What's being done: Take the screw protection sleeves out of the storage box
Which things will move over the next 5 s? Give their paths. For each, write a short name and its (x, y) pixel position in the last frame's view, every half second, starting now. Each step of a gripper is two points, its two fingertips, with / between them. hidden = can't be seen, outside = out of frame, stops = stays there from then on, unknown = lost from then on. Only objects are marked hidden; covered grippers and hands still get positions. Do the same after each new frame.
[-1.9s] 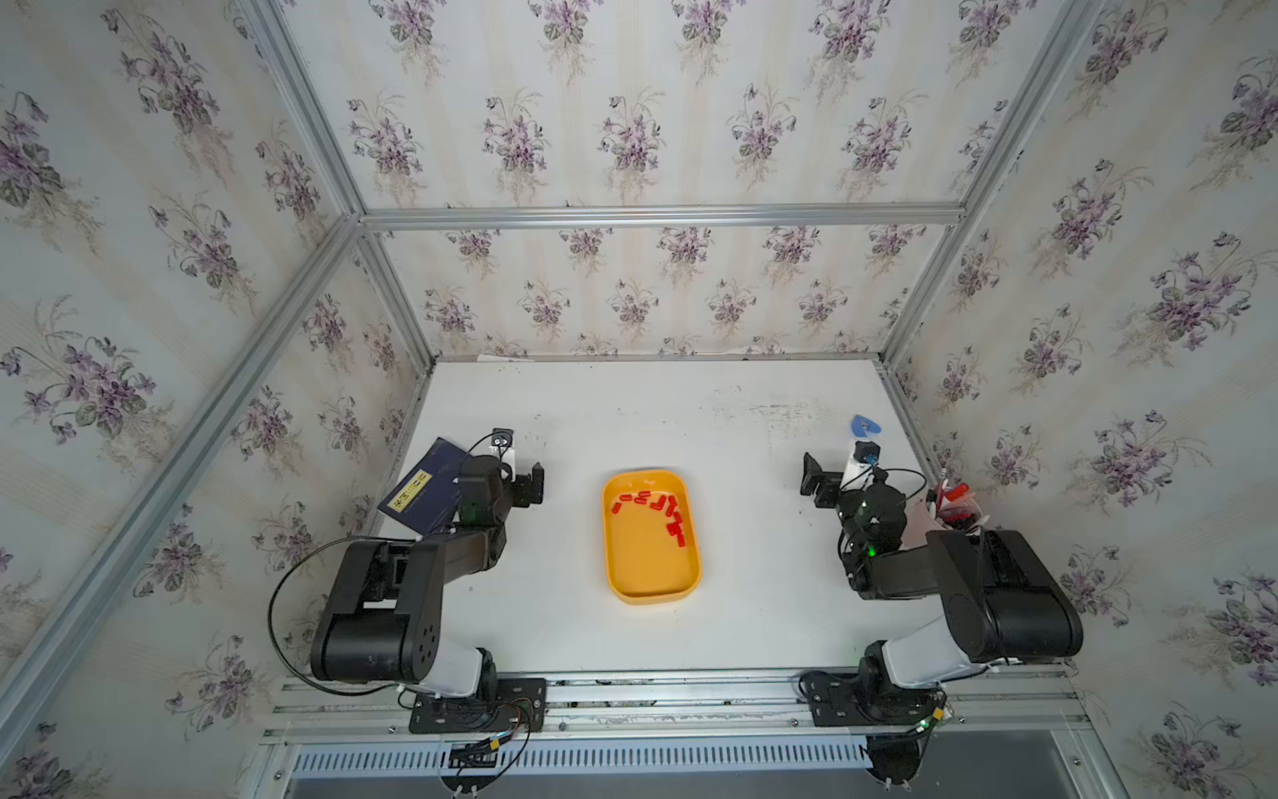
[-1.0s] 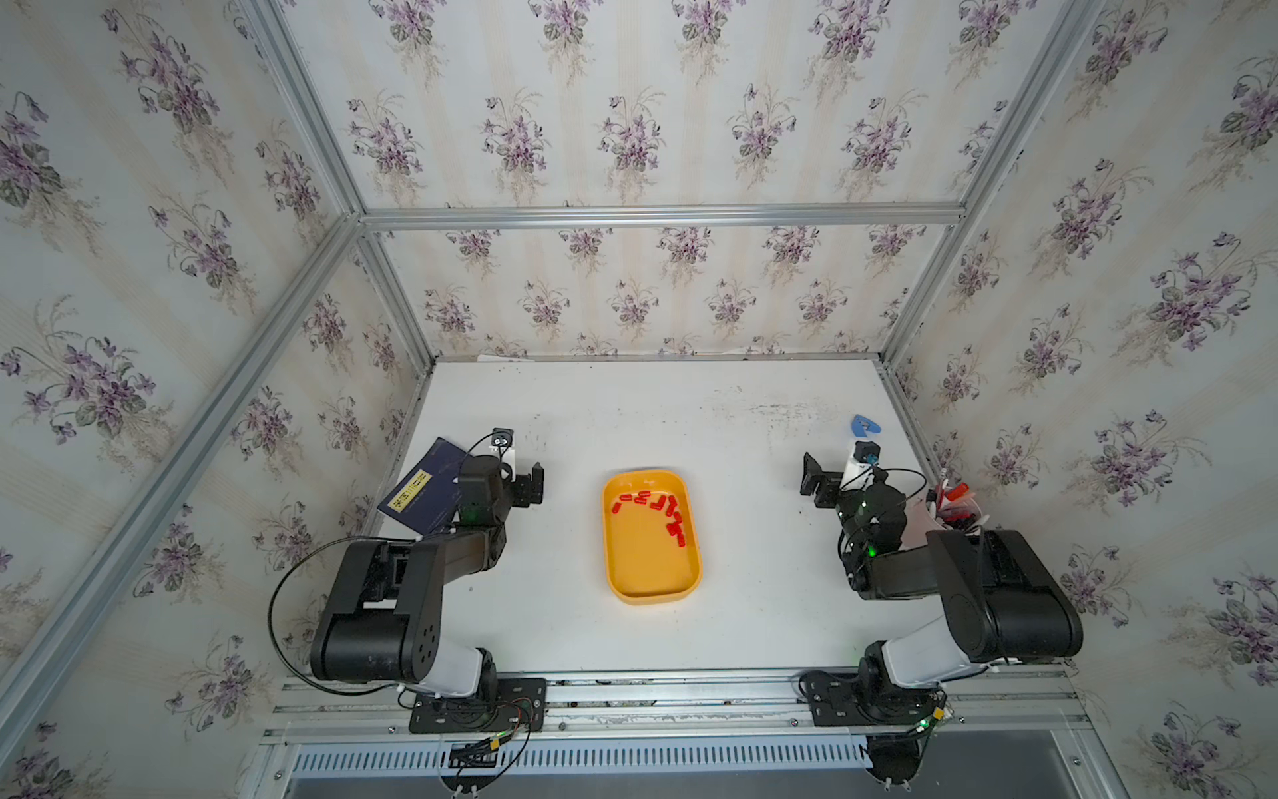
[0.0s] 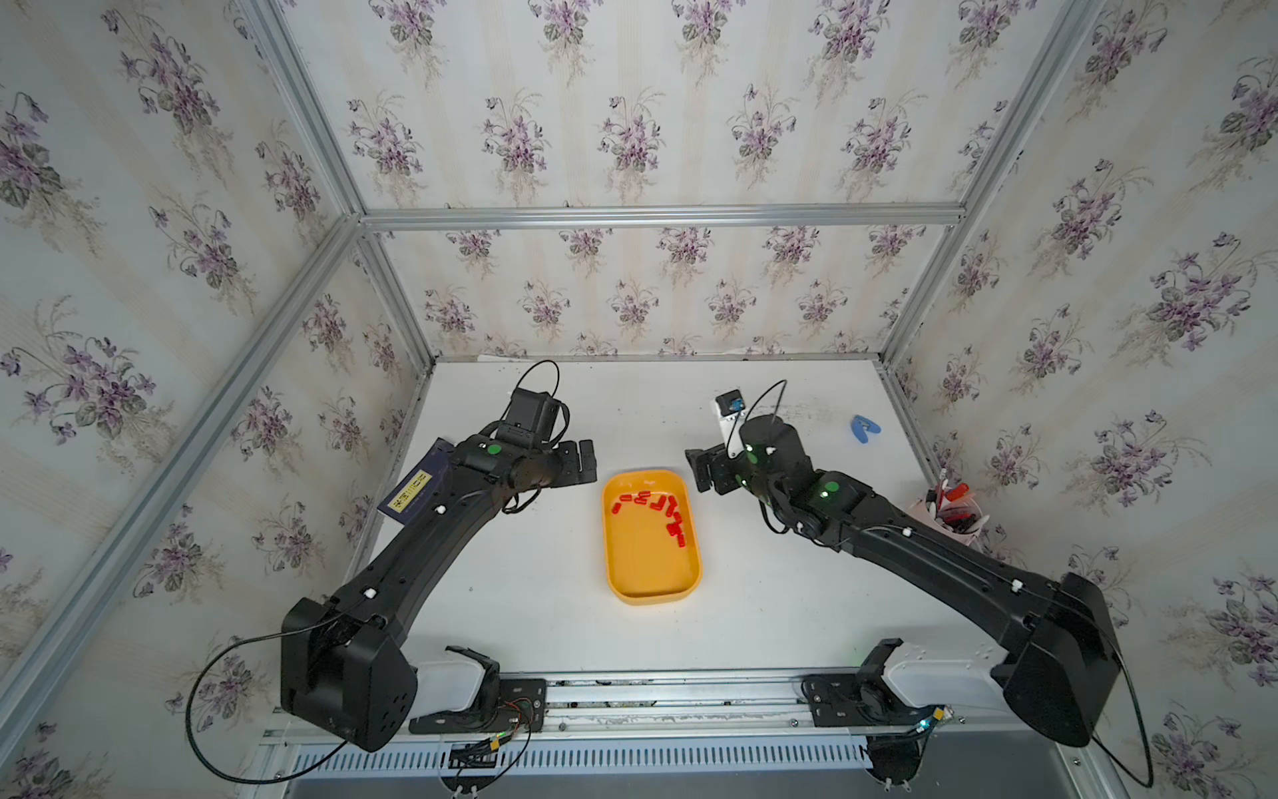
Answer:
robot's left gripper: (545, 471)/(595, 463) (555, 529)/(602, 511) (559, 535)/(605, 517) (558, 534)/(604, 516) (556, 533)/(602, 516) (554, 535)/(600, 517) (555, 532)/(601, 514) (563, 523)/(607, 505) (567, 512)/(610, 495) (575, 510)/(622, 498) (573, 514)/(620, 501)
robot's right gripper: (689, 452)/(735, 433) (648, 515)/(669, 496) (641, 518)/(655, 504) (644, 514)/(656, 502) (647, 512)/(658, 501) (650, 515)/(658, 507) (653, 513)/(658, 508) (650, 502)/(655, 498) (683, 461)/(689, 459) (747, 483)/(754, 483) (744, 483)/(751, 483)

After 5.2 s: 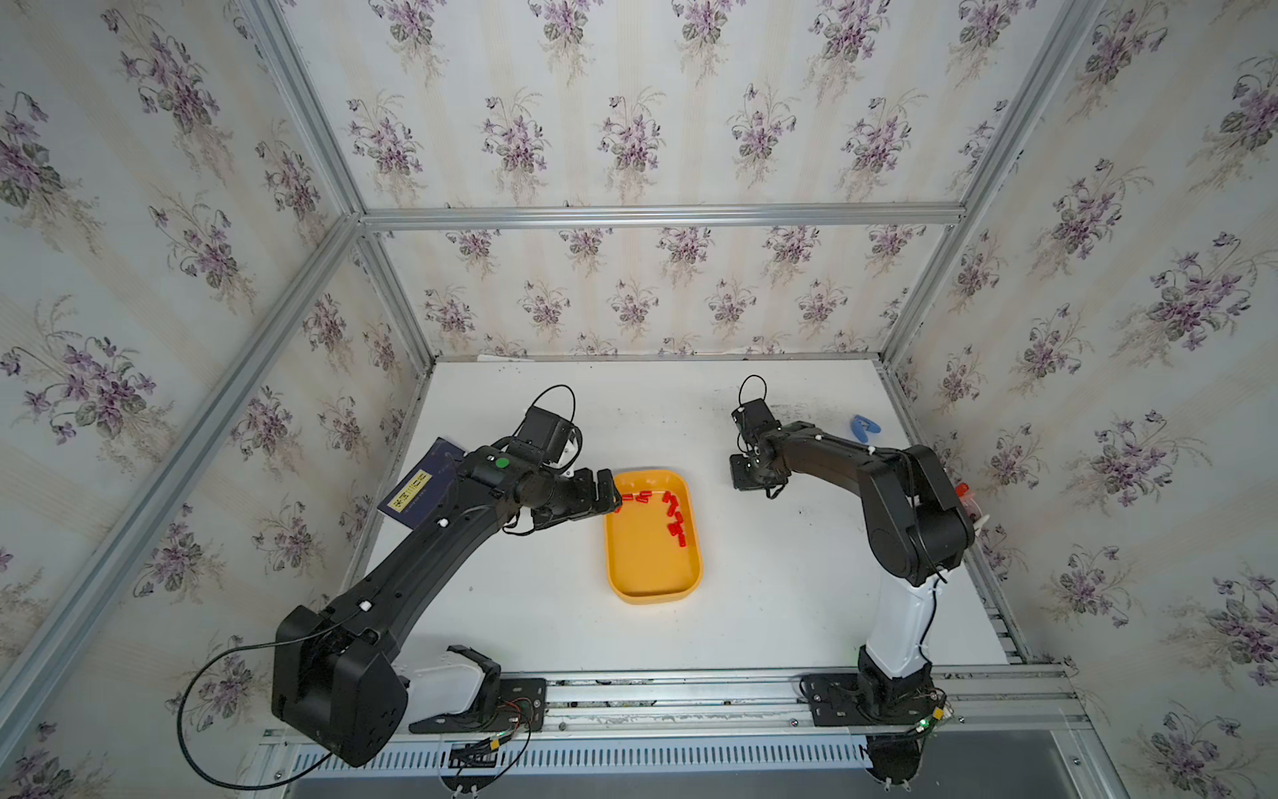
robot's left gripper: (573, 515)/(620, 502) (573, 518)/(620, 505) (576, 509)/(625, 498) (606, 502)/(659, 496) (642, 525)/(684, 524) (652, 535)/(680, 534) (651, 532)/(675, 531) (653, 530)/(676, 529) stops

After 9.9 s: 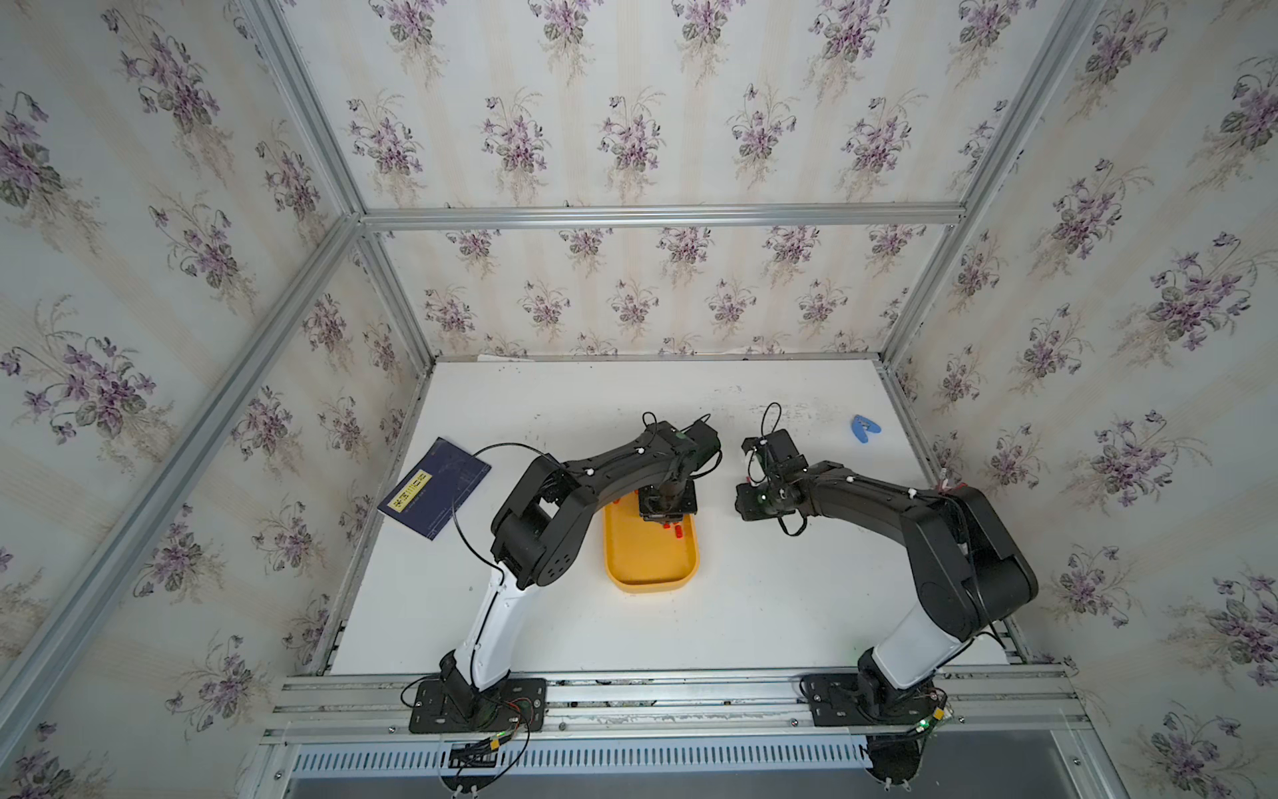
red screw protection sleeve: (669, 521) (669, 521) hidden hidden hidden hidden hidden hidden hidden (577, 505) (577, 505)
robot's left gripper: (664, 522)/(667, 522) (662, 524)/(669, 524) (659, 525)/(672, 524) (662, 521)/(669, 521) (662, 517)/(667, 517) (651, 497)/(657, 497) (585, 491)/(592, 491) (579, 506)/(585, 507) (573, 509)/(585, 511) (576, 476)/(598, 476) (582, 489)/(604, 486)
robot's right gripper: (737, 507)/(750, 505) (737, 506)/(750, 505) (737, 508)/(749, 506) (736, 510)/(748, 509) (735, 509)/(747, 507) (734, 504)/(746, 502) (736, 502)/(748, 501) (739, 500)/(751, 498) (740, 498)/(752, 497) (722, 477)/(736, 475) (676, 472)/(688, 467)

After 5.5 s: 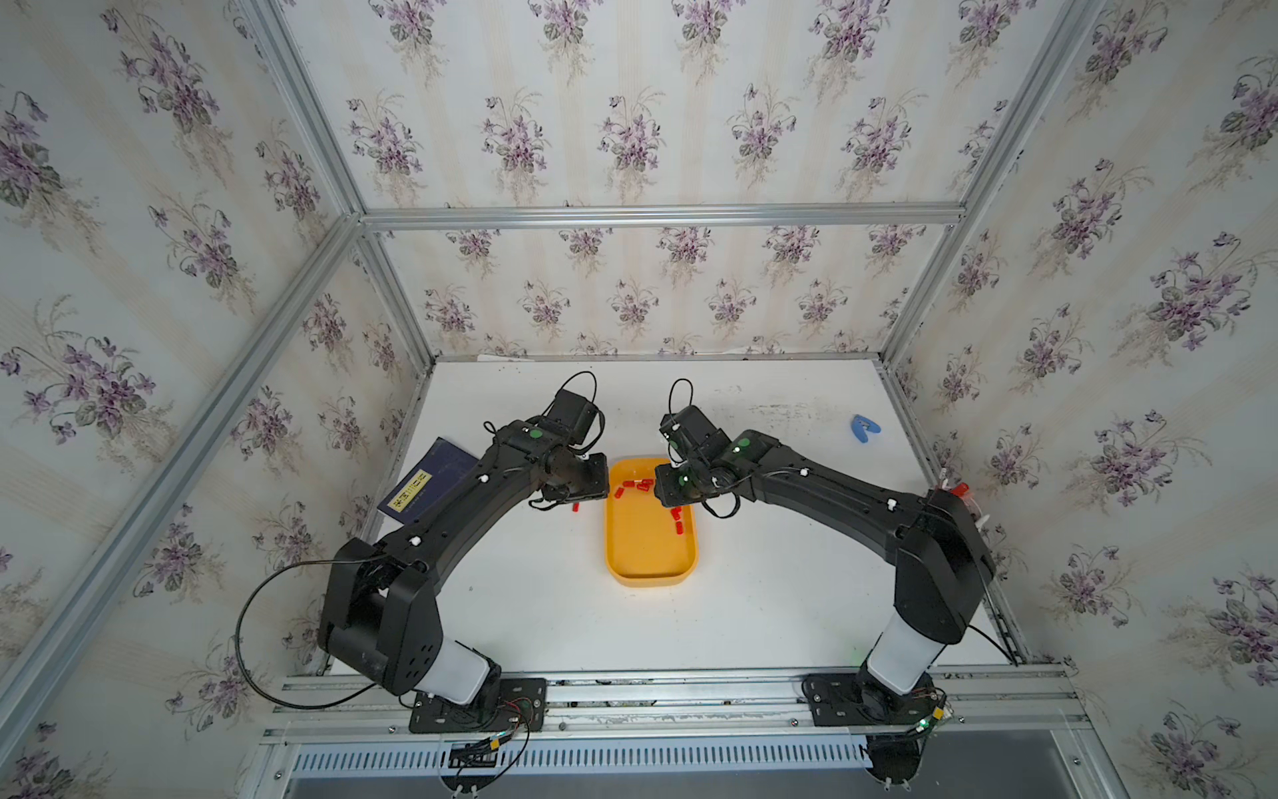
robot's right gripper: (657, 492)/(669, 490) (659, 513)/(671, 510) (664, 514)/(676, 510) (670, 516)/(682, 512) (676, 513)/(686, 509) (681, 513)/(688, 510) (682, 511)/(686, 509) (676, 485)/(681, 484) (733, 477)/(739, 477) stops

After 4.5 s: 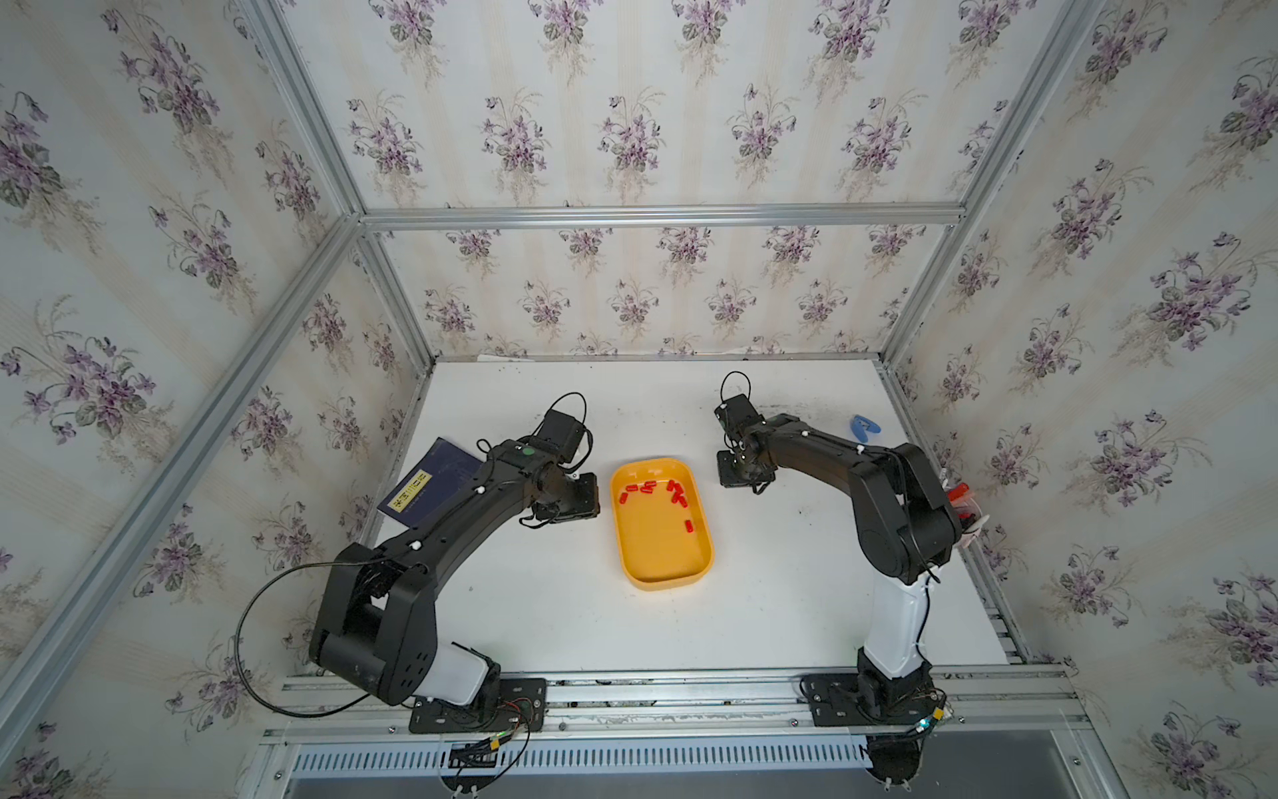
robot's left gripper: (579, 514)/(599, 510) (579, 515)/(598, 512) (578, 515)/(597, 512) (578, 515)/(597, 512) (578, 508)/(598, 504) (579, 505)/(599, 501) (605, 512)/(625, 511) (600, 516)/(620, 513) (580, 520)/(600, 516) stops
robot's right gripper: (734, 479)/(740, 478) (733, 482)/(740, 481) (733, 481)/(740, 481) (734, 482)/(741, 481) (729, 477)/(744, 477) (718, 445)/(733, 445) (696, 479)/(712, 478) (681, 501)/(695, 499) (667, 533)/(682, 530) (674, 533)/(688, 530) (682, 533)/(696, 530)

